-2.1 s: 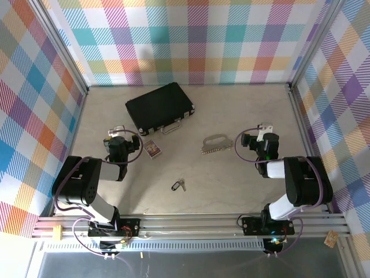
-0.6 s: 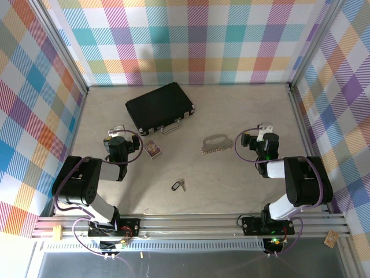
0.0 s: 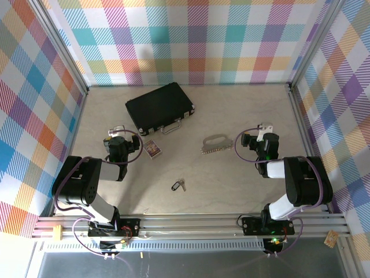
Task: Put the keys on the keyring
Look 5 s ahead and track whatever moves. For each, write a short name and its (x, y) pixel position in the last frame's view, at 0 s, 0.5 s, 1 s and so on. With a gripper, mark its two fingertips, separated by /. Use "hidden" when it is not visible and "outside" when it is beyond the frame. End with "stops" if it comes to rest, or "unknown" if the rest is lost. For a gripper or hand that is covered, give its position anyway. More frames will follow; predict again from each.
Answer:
robot's left gripper: (113, 138)/(132, 134) (113, 138)/(132, 134) (109, 134)/(129, 131) (117, 137)/(136, 131) (169, 158)/(184, 159) (190, 148)/(200, 150) (197, 146)/(202, 147) stops
robot's right gripper: (247, 133)/(266, 134) (247, 133)/(266, 134) (249, 122)/(269, 124) (236, 135)/(255, 141) (220, 154)/(236, 157) (219, 163)/(234, 164) stops

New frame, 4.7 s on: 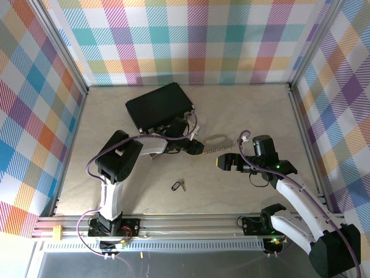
metal keyring holder with rings: (217, 144) (217, 144) (217, 144) (217, 144) (217, 144) (216, 144) (205, 147) (200, 156) (204, 177) (200, 184) (197, 188)
robot's left gripper: (199, 147)/(203, 148) (199, 147)/(202, 148) (199, 148)/(202, 149) (199, 148)/(202, 150) (201, 148)/(203, 149) (201, 150)/(201, 150) (199, 145)/(200, 145) (198, 151)/(198, 151) (202, 172)/(202, 172) (198, 177)/(198, 177) (193, 181)/(193, 181)
robot's right gripper: (217, 161)/(232, 162) (217, 161)/(232, 162) (217, 161)/(232, 161) (217, 161)/(232, 161) (217, 160)/(232, 161) (218, 158)/(232, 158) (219, 158)/(234, 156) (216, 161)/(226, 151) (219, 165)/(223, 151) (213, 178)/(214, 164) (202, 190)/(202, 177)

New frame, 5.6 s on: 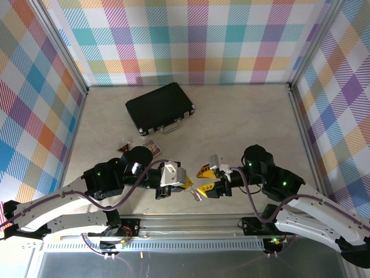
metal keyring holder with rings: (194, 192) (195, 191) (195, 191) (195, 188) (194, 186) (194, 185) (194, 177) (196, 180) (196, 182) (196, 183) (195, 185)
robot's left gripper: (190, 184)/(190, 184) (191, 183)/(191, 183) (192, 183)/(192, 183) (192, 180)/(192, 183) (184, 168)/(186, 182) (189, 169)/(192, 188) (189, 170)/(192, 188) (190, 168)/(192, 182) (195, 175)/(196, 180) (195, 177)/(195, 177) (194, 173)/(194, 173)
robot's right gripper: (198, 189)/(197, 177) (196, 188)/(195, 179) (193, 185)/(193, 182) (194, 182)/(194, 181) (196, 178)/(196, 178) (197, 174)/(197, 174) (198, 171)/(198, 171) (199, 175)/(199, 174) (197, 176)/(197, 176) (198, 178)/(198, 177) (201, 184)/(202, 172)

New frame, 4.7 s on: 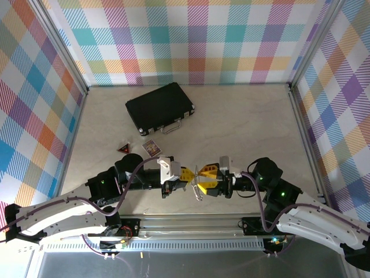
robot's right gripper: (198, 184)/(199, 174) (200, 183)/(200, 174) (199, 184)/(199, 175) (196, 183)/(197, 175) (196, 181)/(196, 179) (197, 178)/(197, 178) (198, 175)/(198, 175) (198, 177)/(198, 176) (200, 177)/(200, 177) (202, 182)/(203, 173) (199, 184)/(200, 174)

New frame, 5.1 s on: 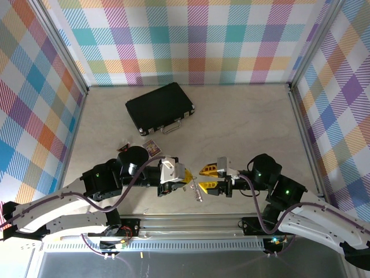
metal keyring holder with rings: (195, 187) (192, 186) (192, 185) (194, 188) (195, 187) (194, 188) (189, 183) (185, 178) (176, 174) (168, 176) (167, 180)
robot's left gripper: (192, 178)/(192, 178) (194, 178)/(194, 178) (189, 175)/(189, 180) (191, 175)/(192, 184) (193, 176)/(193, 183) (193, 180)/(193, 181) (193, 178)/(193, 178) (187, 169)/(187, 169) (173, 162)/(173, 162) (163, 166)/(163, 166) (163, 171)/(163, 171)
robot's right gripper: (199, 184)/(200, 174) (197, 181)/(197, 178) (197, 179)/(197, 178) (196, 180)/(196, 179) (196, 180)/(196, 180) (196, 181)/(196, 180) (197, 185)/(198, 170) (201, 168)/(207, 155) (195, 173)/(204, 167) (183, 177)/(189, 172) (176, 180)/(181, 176)

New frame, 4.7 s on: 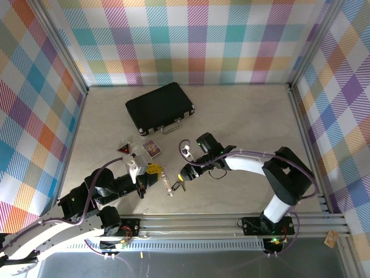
key with black tag: (179, 185) (179, 186) (180, 187) (184, 187) (191, 186) (197, 186) (202, 186) stops
robot's right gripper: (179, 177)/(185, 173) (175, 181)/(180, 177) (176, 184)/(179, 181) (179, 183)/(179, 182) (189, 181)/(189, 181) (203, 180)/(204, 180) (206, 186)/(209, 184) (204, 178)/(214, 174) (204, 180)/(212, 176) (205, 182)/(208, 180) (206, 182)/(208, 182)

